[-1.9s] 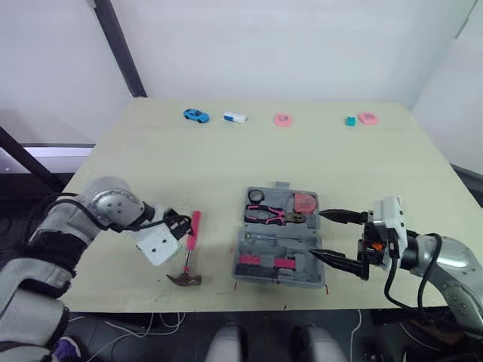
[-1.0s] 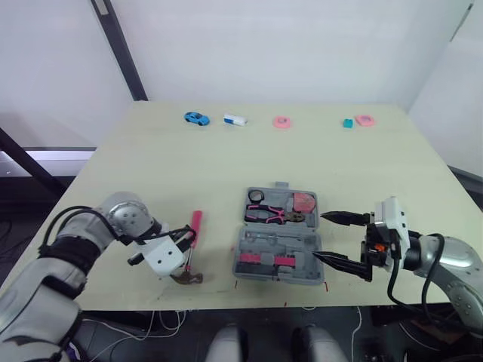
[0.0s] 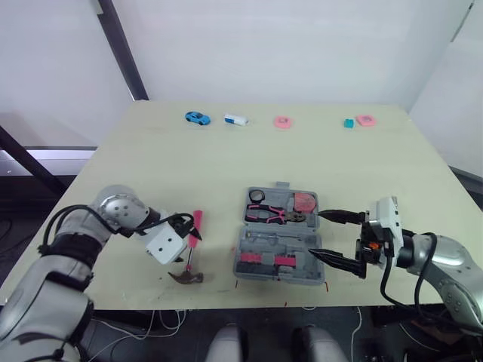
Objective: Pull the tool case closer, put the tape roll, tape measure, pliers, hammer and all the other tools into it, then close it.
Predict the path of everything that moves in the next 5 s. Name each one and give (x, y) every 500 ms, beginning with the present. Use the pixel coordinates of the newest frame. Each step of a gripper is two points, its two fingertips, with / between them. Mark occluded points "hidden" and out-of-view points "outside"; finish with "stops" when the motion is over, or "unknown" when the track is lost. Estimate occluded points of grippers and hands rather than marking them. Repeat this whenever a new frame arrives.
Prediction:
pink-handled hammer: (190, 250) (191, 250) (192, 250) (193, 250) (193, 250) (193, 250) (191, 248) (192, 252) (195, 253) (199, 251) (203, 249)
left gripper: (202, 241)/(183, 261) (202, 245)/(181, 259) (201, 250)/(179, 257) (201, 255)/(177, 255) (193, 250)/(189, 250) (194, 256)/(189, 256) (195, 255)/(189, 256) (200, 241)/(200, 244) (204, 233)/(207, 237) (205, 234)/(209, 236) (206, 234)/(211, 236)

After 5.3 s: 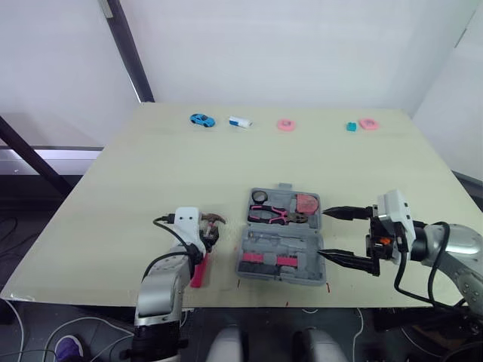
pink-handled hammer: (206, 248) (206, 248) (205, 241) (219, 229) (258, 229) (283, 238) (286, 245) (285, 248) (285, 250) (285, 251) (278, 251)
left gripper: (207, 235)/(212, 235) (206, 231)/(212, 232) (212, 219)/(218, 221) (242, 211)/(246, 215) (287, 226)/(288, 232) (308, 240)/(307, 246) (311, 248)/(309, 254) (306, 238)/(307, 248) (301, 234)/(303, 242) (296, 245)/(296, 249) (259, 221)/(261, 224)
right gripper: (322, 212)/(316, 251) (323, 215)/(318, 254) (325, 217)/(320, 255) (339, 221)/(333, 260) (365, 230)/(358, 270) (374, 238)/(365, 276) (382, 239)/(371, 276) (383, 237)/(372, 275) (382, 236)/(370, 273) (376, 234)/(365, 271) (355, 208)/(335, 233)

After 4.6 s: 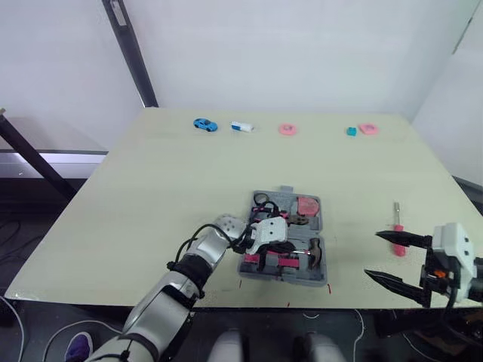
pink-handled hammer: (285, 251) (277, 251) (277, 251) (277, 251) (277, 251) (277, 251) (276, 251) (271, 252) stops
pink-handled screwdriver: (398, 229) (392, 227) (392, 227) (392, 227) (393, 228) (394, 228) (382, 228) (356, 239) (350, 242) (349, 244) (348, 245)
grey tool case: (282, 237) (277, 238) (277, 238) (277, 238) (277, 238) (277, 238) (276, 238) (272, 238) stops
left gripper: (295, 247)/(294, 250) (251, 214)/(253, 218) (196, 237)/(213, 246) (196, 220)/(220, 235) (241, 195)/(257, 223) (253, 197)/(263, 233) (229, 213)/(238, 250) (213, 232)/(219, 268) (213, 235)/(218, 272) (215, 233)/(220, 270) (218, 229)/(223, 267)
right gripper: (375, 233)/(364, 270) (349, 202)/(328, 223) (396, 230)/(373, 247) (428, 226)/(401, 237) (416, 214)/(383, 214) (400, 222)/(388, 222) (385, 230)/(379, 232) (359, 240)/(353, 241) (354, 239)/(347, 243) (357, 229)/(344, 241) (354, 210)/(343, 237)

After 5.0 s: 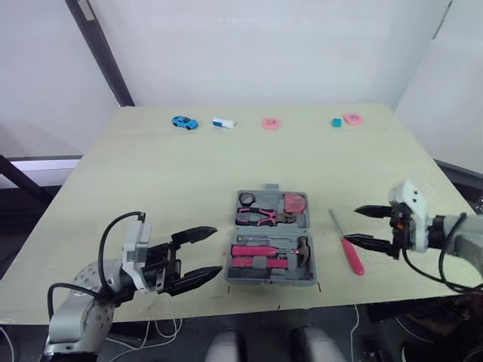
pink-handled screwdriver: (348, 245) (348, 245) (348, 245) (355, 248) (369, 255) (366, 255) (352, 252) (348, 252) (346, 250) (326, 232) (292, 257)
left gripper: (218, 229)/(223, 267) (220, 232)/(224, 271) (214, 236)/(220, 274) (214, 234)/(221, 272) (215, 232)/(222, 271) (216, 232)/(221, 271) (216, 233)/(220, 274) (218, 228)/(219, 269) (220, 222)/(221, 263) (217, 222)/(217, 260) (198, 227)/(195, 265)
right gripper: (354, 210)/(343, 237) (374, 252)/(345, 227) (368, 259)/(337, 242) (361, 254)/(340, 245) (360, 252)/(355, 258) (357, 251)/(353, 259) (353, 248)/(340, 253) (358, 246)/(325, 249) (347, 246)/(340, 248) (325, 225)/(318, 234) (294, 252)/(291, 260)

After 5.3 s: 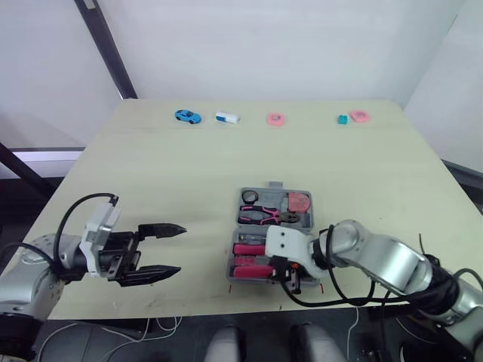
left gripper: (187, 230)/(182, 268) (189, 232)/(182, 271) (192, 236)/(185, 277) (198, 238)/(192, 279) (203, 239)/(199, 279) (201, 229)/(207, 260) (190, 223)/(206, 245) (177, 227)/(197, 243) (207, 218)/(212, 223) (234, 225)/(235, 227) (238, 230)/(238, 233)
right gripper: (276, 268)/(275, 275) (273, 271)/(272, 278) (266, 268)/(260, 284) (262, 261)/(257, 275) (263, 261)/(261, 267) (270, 251)/(269, 255) (326, 245)/(317, 256) (391, 245)/(371, 266) (347, 228)/(342, 234) (323, 234)/(322, 237) (313, 234)/(312, 237)

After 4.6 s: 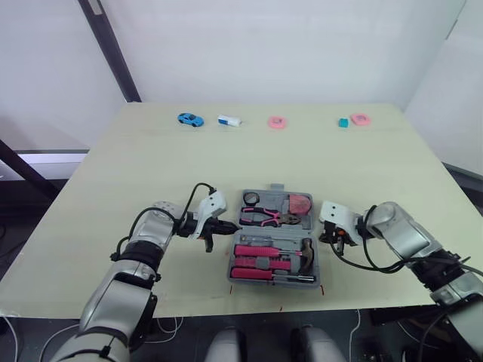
pink-handled hammer: (273, 251) (273, 254) (272, 257) (273, 259) (275, 264) (277, 269) (278, 273) (278, 275) (277, 273) stops
pink-handled screwdriver: (270, 276) (269, 278) (269, 280) (270, 284) (272, 290) (274, 296) (275, 301) (275, 302) (275, 301) (273, 298) (273, 297)
grey tool case: (274, 238) (273, 240) (272, 242) (272, 245) (274, 249) (276, 254) (277, 258) (277, 259) (277, 258) stops
left gripper: (239, 227)/(239, 230) (238, 230)/(237, 233) (237, 234)/(235, 237) (237, 237)/(236, 240) (238, 242)/(237, 245) (239, 246)/(238, 249) (240, 249)/(239, 252) (240, 250)/(239, 253) (240, 248)/(239, 252) (219, 243)/(225, 257) (187, 239)/(200, 259)
right gripper: (319, 236)/(318, 239) (312, 234)/(311, 237) (305, 232)/(305, 235) (305, 234)/(305, 237) (307, 239)/(307, 241) (310, 243)/(309, 246) (311, 247)/(310, 249) (311, 249)/(310, 251) (310, 247)/(310, 250) (332, 243)/(329, 260) (381, 244)/(370, 271)

